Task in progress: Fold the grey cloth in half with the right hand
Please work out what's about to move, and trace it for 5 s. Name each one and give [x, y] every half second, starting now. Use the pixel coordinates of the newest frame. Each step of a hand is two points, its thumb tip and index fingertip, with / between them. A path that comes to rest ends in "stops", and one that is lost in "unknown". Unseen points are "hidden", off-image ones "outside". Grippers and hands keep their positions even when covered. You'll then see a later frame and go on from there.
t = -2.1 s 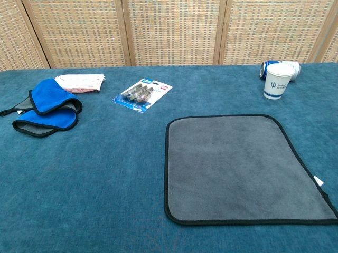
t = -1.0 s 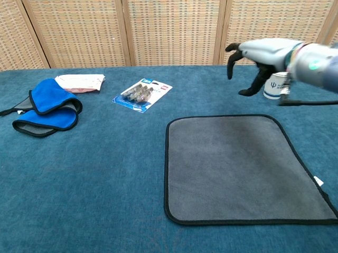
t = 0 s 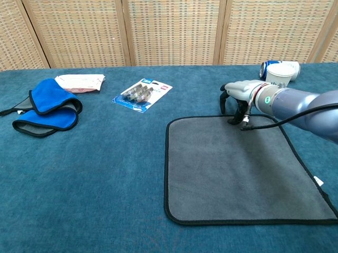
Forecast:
grey cloth with green underside: [240, 172] [240, 172] [240, 171] [240, 173] [241, 175] [243, 182] [246, 187] stops
five-fingered robot hand: [228, 121]/[223, 114] [228, 122]/[226, 116] [228, 122]/[227, 116] [232, 129]/[230, 123] [237, 140]/[234, 134] [247, 163]/[244, 157] [263, 183]/[259, 177] [269, 199]/[265, 193] [267, 210]/[265, 203] [269, 217]/[263, 206] [279, 221]/[250, 191]

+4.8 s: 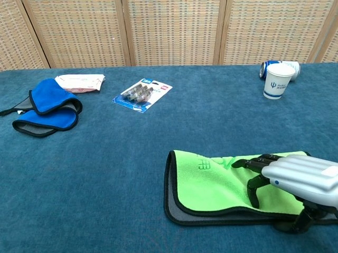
five-fingered robot hand: [274, 226]/[257, 208] [286, 215]/[240, 167] [252, 209]/[219, 181] [224, 214]/[197, 192] [213, 216]/[192, 199] [210, 213]/[198, 204] [209, 213]/[202, 206] [208, 215]/[202, 209] [205, 222]/[198, 215] [201, 222]/[193, 216] [214, 236]/[162, 182]

